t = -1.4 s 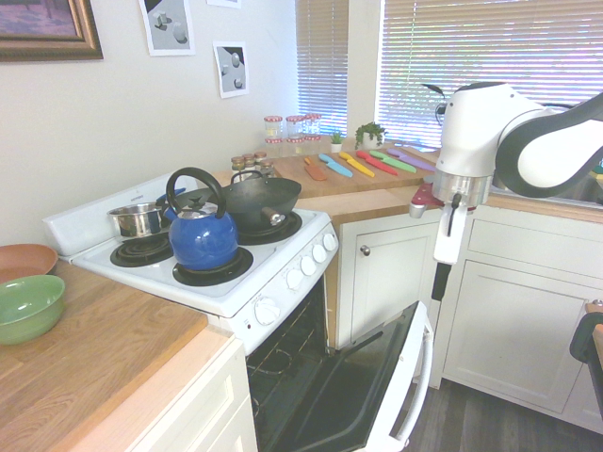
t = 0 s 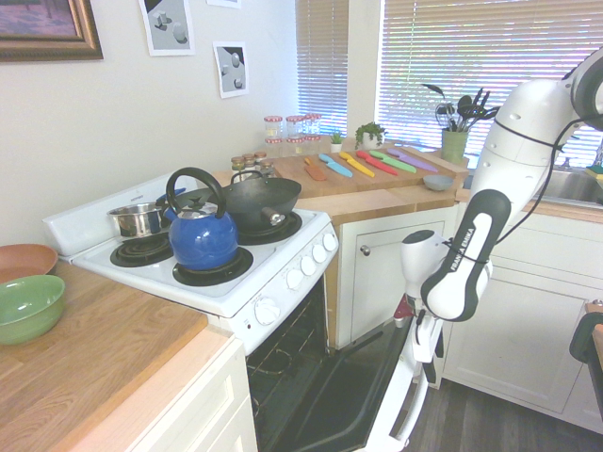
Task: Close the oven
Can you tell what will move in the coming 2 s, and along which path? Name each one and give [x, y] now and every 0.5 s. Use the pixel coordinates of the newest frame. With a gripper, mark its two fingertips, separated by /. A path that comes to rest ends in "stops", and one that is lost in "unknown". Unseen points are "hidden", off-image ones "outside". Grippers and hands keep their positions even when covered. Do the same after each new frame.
white oven door: [351, 395] [349, 395] [334, 395] [312, 391] [299, 385]
robot gripper: [432, 382]/[440, 357] [414, 393]/[424, 368] [379, 393]/[392, 368] [336, 378]/[353, 353] [312, 362]/[331, 338]

